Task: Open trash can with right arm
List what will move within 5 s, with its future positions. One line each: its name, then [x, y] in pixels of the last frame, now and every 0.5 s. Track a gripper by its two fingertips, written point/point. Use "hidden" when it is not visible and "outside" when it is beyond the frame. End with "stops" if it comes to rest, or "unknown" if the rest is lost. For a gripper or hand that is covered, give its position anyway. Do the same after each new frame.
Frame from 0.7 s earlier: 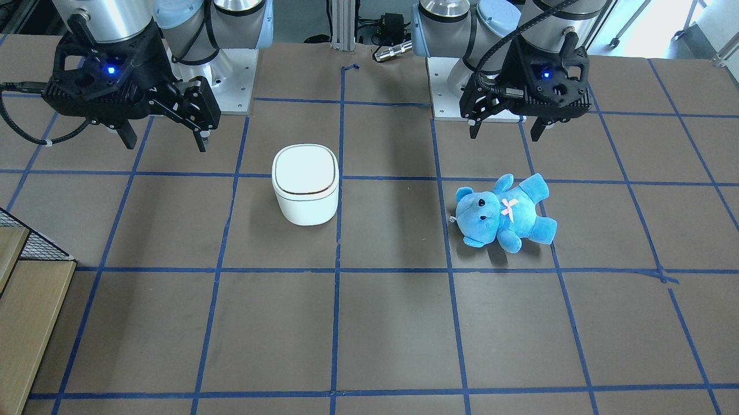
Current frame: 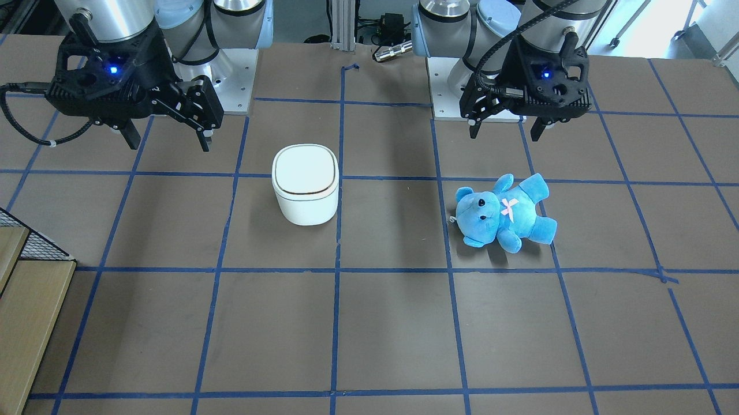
robot's right gripper: [205, 148]/[139, 145] [206, 148]/[140, 145] [212, 148]/[146, 146] [215, 149]/[152, 146] [225, 149]/[178, 146] [266, 149]/[266, 149] [281, 164]/[281, 164] [283, 170]/[283, 170] [284, 171]/[284, 171] [283, 164]/[283, 164] [270, 142]/[270, 142]

